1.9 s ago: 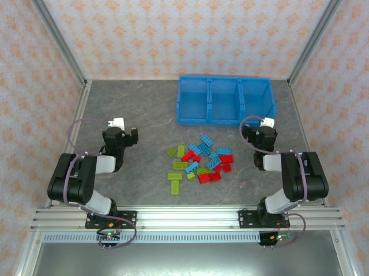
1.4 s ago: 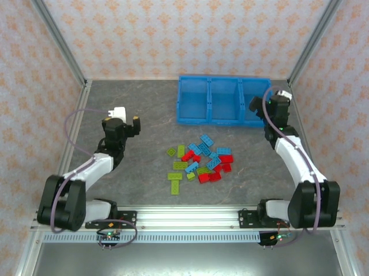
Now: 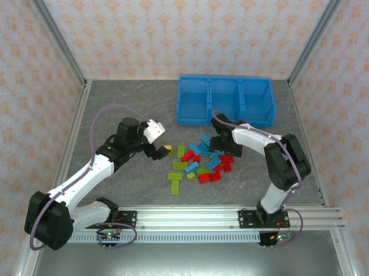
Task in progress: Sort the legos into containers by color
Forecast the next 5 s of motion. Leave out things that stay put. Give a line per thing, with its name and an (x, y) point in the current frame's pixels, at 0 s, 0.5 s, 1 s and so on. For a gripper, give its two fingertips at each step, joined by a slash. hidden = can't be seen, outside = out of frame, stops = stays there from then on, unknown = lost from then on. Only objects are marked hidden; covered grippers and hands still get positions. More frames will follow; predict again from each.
long blue lego brick: (224, 151) hidden hidden (255, 114) (255, 115) hidden hidden hidden hidden hidden (255, 116)
small green lego brick: (171, 152) (171, 152) (171, 152) (171, 152) (171, 152) (171, 152) hidden hidden hidden (193, 108) (194, 109)
robot's left gripper: (158, 129)/(170, 146) (158, 128)/(170, 146) (157, 127)/(170, 144) (154, 125)/(168, 142) (152, 115)/(170, 124) (163, 144)/(175, 144) (165, 153)/(175, 152) (169, 146)/(174, 146) (194, 91)/(198, 91) (190, 96)/(198, 96) (171, 101)/(180, 104)
robot's right gripper: (215, 150)/(234, 153) (221, 146)/(233, 147) (253, 97)/(264, 103) (251, 100)/(264, 109) (253, 97)/(266, 109) (231, 121)/(247, 129) (231, 122)/(248, 130) (230, 123)/(247, 131) (229, 120)/(246, 128) (231, 123)/(248, 132) (227, 149)/(244, 154)

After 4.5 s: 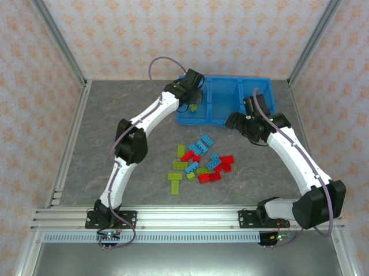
long red lego brick: (227, 159) (227, 159) (227, 159) hidden hidden hidden hidden (223, 110) stops
long green lego brick: (181, 151) (181, 151) (181, 151) (181, 151) (181, 151) (181, 151) (181, 151) (181, 151) (179, 151) (180, 135) (193, 109)
robot's left gripper: (190, 96)/(198, 96) (171, 102)/(180, 105) (170, 112)/(185, 126) (170, 114)/(183, 132) (168, 116)/(182, 134) (168, 117)/(183, 133) (165, 118)/(182, 133) (169, 137)/(184, 140) (173, 148)/(184, 150) (175, 143)/(180, 143) (192, 94)/(198, 94)
robot's right gripper: (231, 124)/(248, 132) (227, 149)/(244, 155) (221, 154)/(236, 163) (223, 154)/(231, 161) (232, 136)/(237, 140) (223, 100)/(230, 101) (224, 98)/(234, 99) (233, 100)/(248, 106) (233, 114)/(249, 119) (229, 114)/(245, 120) (224, 115)/(240, 121)

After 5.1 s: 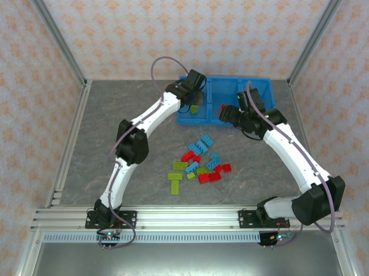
long green lego brick: (196, 103) (197, 109) (198, 114) stops
long blue lego brick: (206, 140) (206, 140) (206, 140) (206, 140) (208, 140) hidden (252, 114) (251, 116) hidden hidden hidden
robot's left gripper: (193, 97)/(199, 97) (187, 95)/(197, 96) (160, 101)/(173, 105) (161, 106)/(177, 113) (162, 106)/(180, 113) (164, 105)/(182, 112) (166, 105)/(183, 113) (181, 117)/(196, 128) (180, 148)/(191, 157) (184, 154)/(190, 158) (186, 156)/(189, 158)
robot's right gripper: (225, 115)/(240, 122) (223, 118)/(239, 124) (205, 134)/(220, 137) (202, 137)/(213, 140) (210, 138)/(215, 139) (242, 105)/(247, 107) (254, 103)/(259, 105) (255, 100)/(263, 105) (249, 109)/(260, 116) (243, 114)/(255, 121) (239, 114)/(251, 121)

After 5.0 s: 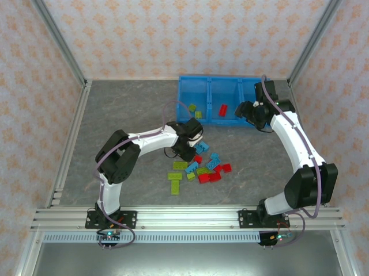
long red lego brick: hidden (209, 109) hidden hidden (222, 116) stops
long blue lego brick: (213, 163) (213, 163) (213, 163) (213, 163) (213, 163) (213, 163) (213, 164) hidden hidden (251, 98) (251, 98)
robot's left gripper: (186, 156)/(189, 158) (206, 115)/(209, 117) (218, 113)/(223, 116) (212, 93)/(220, 96) (179, 105)/(190, 112) (176, 110)/(193, 123) (174, 111)/(191, 125) (175, 118)/(189, 135) (174, 123)/(189, 138) (172, 127)/(188, 140) (189, 141)/(202, 151)
robot's right gripper: (239, 114)/(251, 121) (239, 112)/(251, 119) (240, 113)/(252, 121) (241, 113)/(253, 121) (209, 144)/(223, 150) (204, 158)/(220, 164) (210, 163)/(218, 166) (229, 136)/(234, 139) (256, 98)/(261, 101) (256, 95)/(265, 101) (242, 111)/(254, 120)

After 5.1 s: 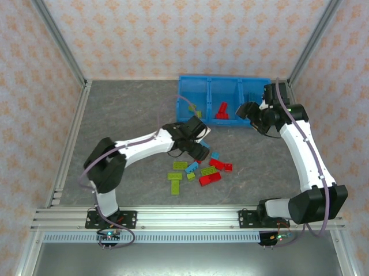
robot's left gripper: (192, 145)/(204, 154) (194, 159)/(201, 164) (196, 159)/(201, 162) (208, 134)/(213, 137) (224, 105)/(229, 109) (221, 103)/(229, 107) (191, 94)/(201, 101) (163, 122)/(176, 134) (165, 125)/(179, 138) (166, 126)/(180, 139) (166, 129)/(180, 142)
robot's right gripper: (240, 115)/(252, 124) (239, 122)/(252, 131) (238, 124)/(251, 133) (239, 129)/(253, 138) (247, 120)/(261, 131) (247, 123)/(261, 134) (220, 135)/(236, 139) (200, 142)/(213, 143) (199, 141)/(208, 141) (196, 142)/(205, 142) (205, 132)/(211, 132)

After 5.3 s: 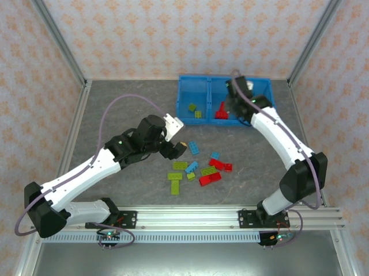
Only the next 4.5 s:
long green lego brick: (180, 166) (180, 166) (180, 166) (180, 166) hidden hidden hidden hidden (197, 107) (201, 106)
robot's left gripper: (170, 130)/(184, 144) (168, 130)/(183, 144) (167, 137)/(180, 151) (174, 151)/(179, 168) (179, 156)/(182, 170) (179, 161)/(181, 167) (183, 135)/(186, 140) (201, 92)/(206, 94) (191, 95)/(200, 97) (180, 87)/(190, 90)
robot's right gripper: (231, 104)/(237, 106) (258, 100)/(263, 103) (255, 94)/(263, 99) (250, 102)/(261, 109) (247, 106)/(259, 112) (248, 105)/(260, 112) (236, 116)/(250, 121) (227, 127)/(242, 130) (229, 123)/(245, 126) (219, 130)/(235, 132)

